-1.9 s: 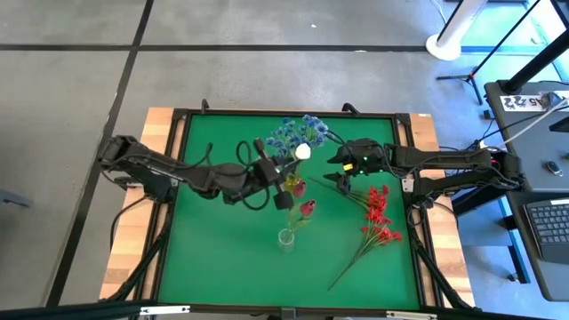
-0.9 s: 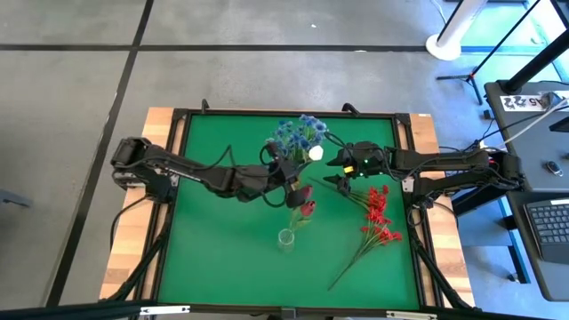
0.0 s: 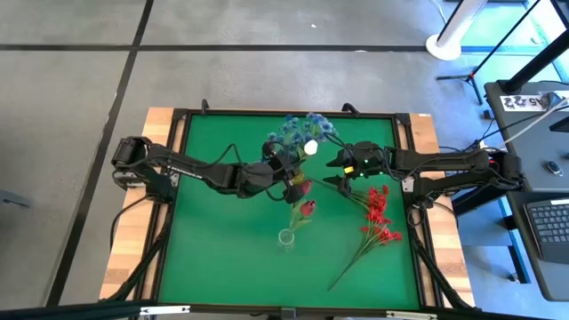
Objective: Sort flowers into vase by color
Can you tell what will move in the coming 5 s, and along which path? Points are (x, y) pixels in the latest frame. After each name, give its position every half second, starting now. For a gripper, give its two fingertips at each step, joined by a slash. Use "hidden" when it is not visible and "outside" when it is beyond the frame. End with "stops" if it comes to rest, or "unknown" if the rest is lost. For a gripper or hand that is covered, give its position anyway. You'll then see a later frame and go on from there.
white tulip: (303, 161) (300, 160) (301, 171) (298, 170) (296, 170) (296, 170) (296, 170) (296, 170) (296, 170) (296, 170) (289, 172)
robot's left gripper: (305, 159)/(305, 159) (303, 157)/(304, 159) (304, 157)/(308, 166) (296, 147)/(303, 161) (268, 149)/(276, 164) (246, 168)/(252, 180) (246, 175)/(250, 185) (246, 176)/(251, 186) (246, 172)/(251, 182) (255, 182)/(259, 191) (258, 184)/(261, 190)
robot's right gripper: (323, 179)/(326, 166) (323, 179)/(326, 166) (322, 179)/(326, 166) (323, 179)/(326, 166) (322, 180)/(326, 167) (311, 185)/(314, 171) (317, 186)/(320, 171) (320, 193)/(323, 177) (319, 191)/(326, 178) (305, 194)/(312, 180) (298, 187)/(303, 174)

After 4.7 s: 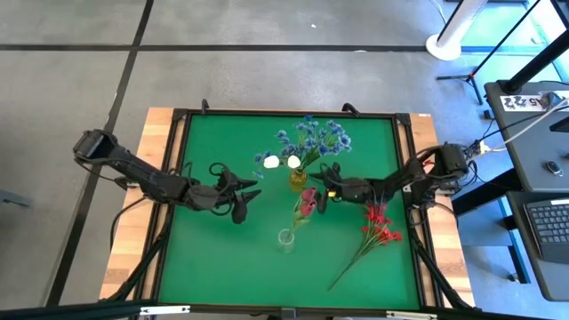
white tulip: (296, 170) (284, 174) (285, 169) (285, 165) (285, 160) stops
white tulip: (280, 168) (269, 173) (271, 171) (273, 169) stops
blue flower bunch: (309, 147) (295, 150) (290, 145) (284, 141) (279, 136) stops
yellow glass vase: (298, 180) (287, 183) (286, 179) (284, 175) stops
red flower bunch: (368, 246) (368, 246) (368, 246) (368, 246) (368, 246) (368, 246) (367, 246) (365, 237) (358, 226) (354, 225) (353, 225)
robot's right gripper: (303, 189)/(309, 176) (293, 189)/(298, 176) (291, 177)/(298, 165) (296, 182)/(302, 170) (327, 196)/(330, 182) (347, 235)/(348, 220) (363, 259)/(360, 246) (363, 255)/(361, 244) (340, 225)/(341, 214) (347, 215)/(347, 204) (350, 200)/(353, 190)

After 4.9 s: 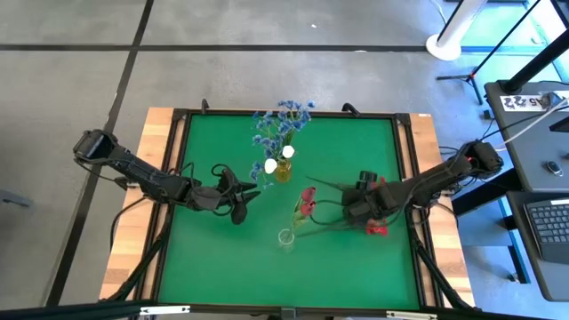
red flower bunch: (357, 191) (357, 193) (356, 191) (354, 188) (352, 186) (349, 184) (347, 183) (353, 180) (359, 174) (354, 170) (353, 169)
dark pink tulip: (300, 208) (300, 208) (300, 211) (301, 215) (302, 219) (298, 220) (293, 214) (286, 205) stops
dark pink tulip: (300, 218) (300, 218) (302, 221) (303, 226) (305, 230) stops
robot's left gripper: (258, 187)/(260, 193) (258, 188)/(260, 194) (262, 192)/(263, 198) (265, 193)/(266, 200) (268, 194)/(269, 203) (269, 178)/(270, 188) (276, 184)/(277, 193) (279, 182)/(281, 191) (266, 175)/(269, 184) (265, 172)/(267, 181) (267, 168)/(268, 178)
robot's right gripper: (352, 201)/(355, 191) (351, 193)/(354, 184) (353, 189)/(355, 184) (349, 186)/(349, 185) (345, 187)/(345, 186) (342, 182)/(342, 182) (339, 184)/(339, 184) (349, 181)/(349, 180) (358, 175)/(359, 174) (345, 165)/(345, 165) (348, 169)/(348, 169)

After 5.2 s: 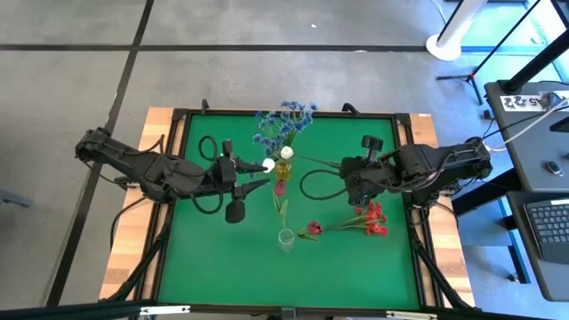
white tulip: (284, 160) (287, 155) (291, 150) (293, 146) stops
red flower bunch: (355, 170) (355, 177) (356, 187) (353, 200) (349, 197) (341, 193) (332, 188) (322, 181) stops
robot's left gripper: (268, 170)/(269, 180) (269, 171)/(270, 181) (268, 173)/(270, 182) (270, 175)/(272, 184) (281, 182)/(282, 192) (286, 180)/(286, 190) (282, 177)/(281, 187) (293, 177)/(293, 186) (303, 176)/(303, 184) (305, 174)/(305, 182) (306, 177)/(306, 179)
robot's right gripper: (349, 169)/(349, 169) (349, 162)/(350, 161) (352, 183)/(352, 183) (352, 194)/(352, 193) (339, 196)/(339, 196) (335, 193)/(335, 193) (323, 184)/(323, 183) (318, 181)/(318, 181) stops

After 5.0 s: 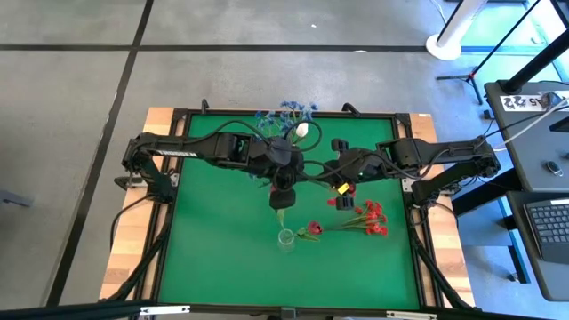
red flower bunch: (318, 182) (317, 175) (304, 161) (299, 162) (306, 178) (312, 194) (334, 196) (340, 196) (341, 195) (339, 195) (326, 204)
dark pink tulip: (278, 204) (278, 204) (278, 204) (278, 204) (278, 204) (278, 204) (284, 204) (290, 205) (287, 205) (284, 204) (282, 204)
robot's left gripper: (306, 177)/(306, 179) (302, 173)/(302, 174) (282, 159)/(282, 160) (261, 168)/(261, 170) (263, 189)/(263, 190) (282, 200)/(282, 202) (303, 205)/(303, 206) (310, 205)/(310, 207) (310, 203)/(310, 206) (298, 205)/(298, 216) (276, 205)/(277, 218)
robot's right gripper: (318, 181)/(318, 181) (328, 177)/(328, 170) (345, 174)/(346, 166) (345, 185)/(345, 178) (343, 202)/(342, 194) (326, 212)/(325, 204) (315, 208)/(312, 189) (320, 205)/(316, 189) (317, 199)/(317, 198) (317, 197)/(317, 196) (311, 215)/(310, 215)

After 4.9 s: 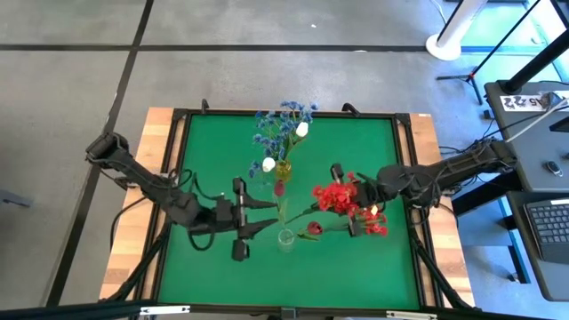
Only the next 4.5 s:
red flower bunch: (327, 202) (319, 214) (310, 215) (302, 214) (295, 216) stops
red flower bunch: (353, 225) (353, 225) (353, 225) (353, 225) (353, 225) (353, 225) (354, 224) (356, 223) (358, 223) (362, 217)
robot's left gripper: (276, 206)/(277, 219) (276, 202)/(278, 214) (277, 201)/(280, 213) (277, 201)/(280, 213) (278, 201)/(280, 212) (273, 203)/(276, 215) (271, 207)/(272, 218) (248, 211)/(247, 219) (247, 209)/(246, 218) (245, 207)/(243, 215)
robot's right gripper: (312, 208)/(312, 208) (306, 224)/(306, 224) (296, 222)/(296, 221) (302, 229)/(296, 214) (319, 223)/(314, 204) (333, 226)/(331, 208) (346, 236)/(346, 220) (353, 233)/(354, 218) (359, 230)/(361, 215) (360, 225)/(361, 222)

